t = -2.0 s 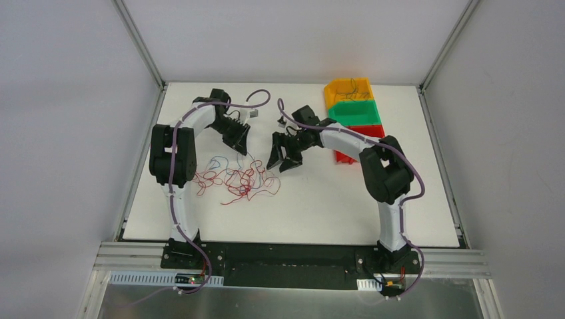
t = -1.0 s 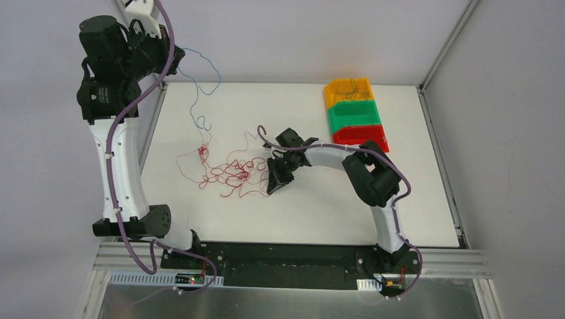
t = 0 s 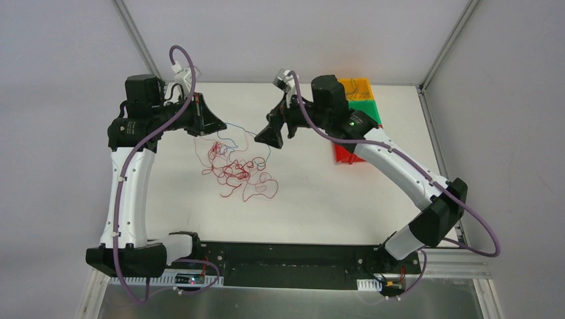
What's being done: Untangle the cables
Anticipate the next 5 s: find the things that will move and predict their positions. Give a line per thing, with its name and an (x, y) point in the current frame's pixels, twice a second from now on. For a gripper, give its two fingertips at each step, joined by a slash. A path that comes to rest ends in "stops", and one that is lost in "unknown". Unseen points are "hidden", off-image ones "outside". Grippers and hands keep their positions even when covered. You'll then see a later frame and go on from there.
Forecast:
blue cable: (245, 142) (247, 142) (245, 139) (257, 131) (267, 108) (356, 59) (353, 64) (353, 74) (352, 84) (351, 88) (351, 90)
robot's left gripper: (226, 124)/(227, 124) (234, 118)/(234, 118) (204, 106)/(222, 107) (213, 146)/(226, 159) (236, 149)/(237, 150) (202, 163)/(203, 164) (189, 141)/(209, 152) (188, 133)/(210, 141) stops
robot's right gripper: (255, 139)/(266, 119) (227, 150)/(237, 127) (232, 126)/(232, 126) (245, 113)/(245, 113) (255, 90)/(255, 90) (339, 40)/(339, 40) (362, 46)/(362, 46) (358, 62)/(358, 62) (363, 65)/(363, 65) (360, 71)/(361, 71) (354, 78)/(362, 78)

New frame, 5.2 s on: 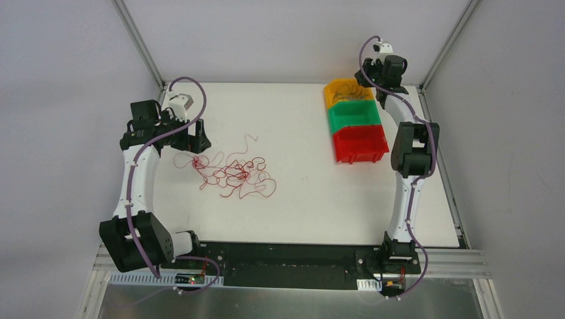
red cable: (224, 172) (224, 172) (225, 172) (227, 173) (228, 172) (236, 167) (247, 161) (248, 161) (250, 160) (252, 158) (262, 146)
red cable: (239, 177) (239, 177) (239, 177) (239, 177) (239, 177) (241, 177) (243, 175) (245, 175) (245, 175) (245, 175) (254, 169)
robot's left gripper: (189, 137)/(211, 144) (187, 140)/(209, 147) (195, 166)/(204, 167) (191, 170)/(203, 170) (191, 172)/(201, 170) (219, 154)/(220, 154) (244, 148)/(244, 149) (247, 148)/(247, 149) (251, 149)/(251, 149) (248, 149)/(248, 150) (235, 170)/(237, 172)
robot's right gripper: (356, 75)/(360, 74) (347, 77)/(366, 74) (327, 112)/(341, 110) (301, 144)/(310, 143) (301, 143)/(310, 141) (293, 137)/(298, 137) (250, 139)/(255, 136) (255, 141)/(260, 138) (252, 145)/(258, 140) (262, 131)/(262, 131) (282, 112)/(282, 112)

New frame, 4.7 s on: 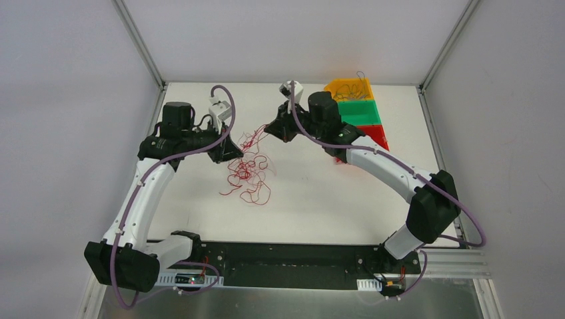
red cable: (252, 157) (265, 142) (263, 148) (262, 152) (261, 154) (261, 156) (260, 157) (260, 157) (260, 157) (260, 151) (260, 147)
red cable: (245, 175) (258, 167) stops
thin pink cable: (252, 167) (260, 155) stops
robot's left gripper: (242, 153)/(243, 154) (233, 163)/(239, 168) (247, 142)/(249, 155) (255, 148)/(256, 159) (254, 148)/(254, 161) (252, 149)/(252, 159) (253, 146)/(253, 157) (254, 148)/(253, 158) (255, 157)/(255, 158) (260, 140)/(260, 141) (253, 120)/(254, 120)
robot's right gripper: (266, 128)/(266, 128) (278, 115)/(278, 115) (266, 128)/(266, 128) (262, 134)/(262, 134) (261, 141)/(261, 141) (262, 143)/(262, 143) (264, 149)/(264, 149) (264, 149)/(264, 149) (264, 149)/(264, 149) (267, 143)/(267, 143) (279, 128)/(286, 121)

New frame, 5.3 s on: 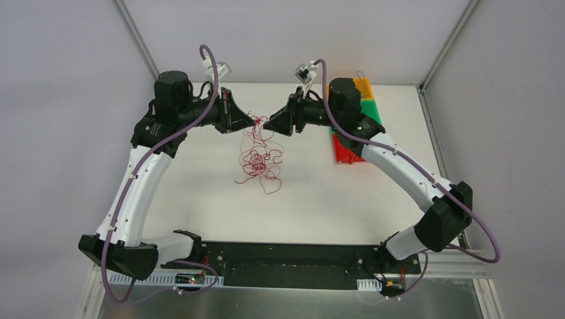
red cable: (260, 145) (260, 145) (247, 132) (229, 114) (211, 96) (237, 124) (253, 138) (256, 141) (257, 137) (256, 117) (239, 88)
red cable: (260, 165) (260, 165) (259, 168) (258, 172) (258, 176) (255, 177) (256, 178) (258, 178) stops
thin pink cable: (260, 157) (260, 157) (259, 154) (257, 149) stops
robot's left gripper: (255, 121)/(255, 121) (257, 122)/(258, 122) (253, 94)/(254, 94) (206, 30)/(207, 31) (169, 9)/(171, 9) (215, 77)/(216, 77) (239, 93)/(239, 93) (243, 94)/(244, 95) (253, 98)/(253, 99) (240, 62)/(241, 63) (200, 21)/(201, 21)
robot's right gripper: (264, 125)/(269, 119) (262, 123)/(262, 123) (271, 141)/(271, 141) (283, 167)/(283, 167) (282, 187)/(288, 181) (264, 137)/(272, 122) (254, 101)/(263, 90) (246, 102)/(254, 92) (245, 96)/(251, 90) (255, 138)/(259, 134) (271, 171)/(271, 171)

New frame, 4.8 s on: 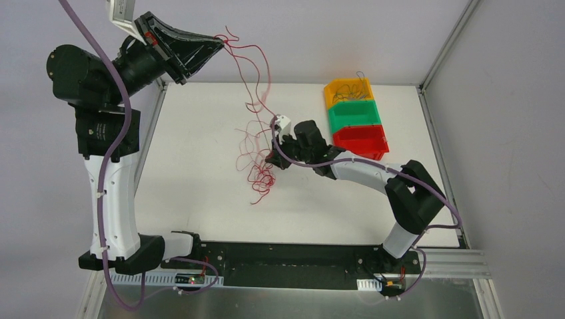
red cable: (252, 91) (212, 81) (213, 86) (229, 103) (265, 136) (275, 144) (275, 143) (275, 155) (293, 97) (338, 74) (351, 69)
robot's left gripper: (221, 37)/(222, 38) outside outside (208, 46)/(209, 46) (237, 73)/(237, 73) (245, 82)/(245, 82) (242, 74)/(242, 74) (208, 47)/(208, 48) (218, 99)/(234, 105) (227, 116)/(241, 121) (227, 119)/(244, 125)
robot's right gripper: (266, 159)/(266, 159) (283, 191)/(283, 191) (293, 202)/(293, 202) (278, 180)/(285, 165) (262, 119)/(270, 106) (248, 101)/(257, 89) (249, 100)/(249, 100) (280, 151)/(280, 151) (279, 79)/(279, 79) (326, 26)/(326, 26) (349, 34)/(349, 34)

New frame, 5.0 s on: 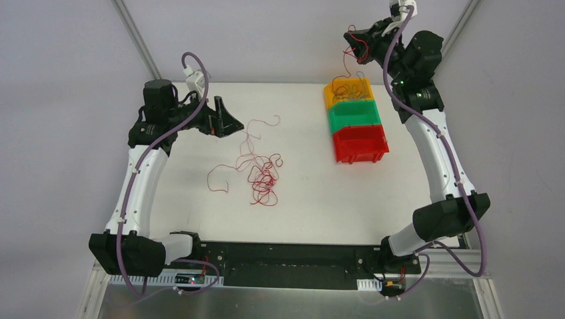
red cable: (350, 69) (359, 75) (365, 86) (365, 115) (355, 141) (337, 146) (338, 146) (351, 144) (360, 142) stops
robot's left gripper: (227, 118)/(244, 125) (226, 121)/(244, 127) (224, 123)/(243, 130) (222, 126)/(241, 133) (212, 142)/(234, 146) (203, 160)/(223, 160) stops
robot's right gripper: (346, 33)/(346, 33) (364, 55)/(364, 55) (368, 59)/(368, 59) (367, 102)/(367, 102) (360, 132)/(368, 131) (349, 125)/(360, 122) (306, 151)/(314, 147) (323, 148)/(323, 148) (369, 138)/(369, 138) (365, 146)/(365, 146) (377, 144)/(377, 144)

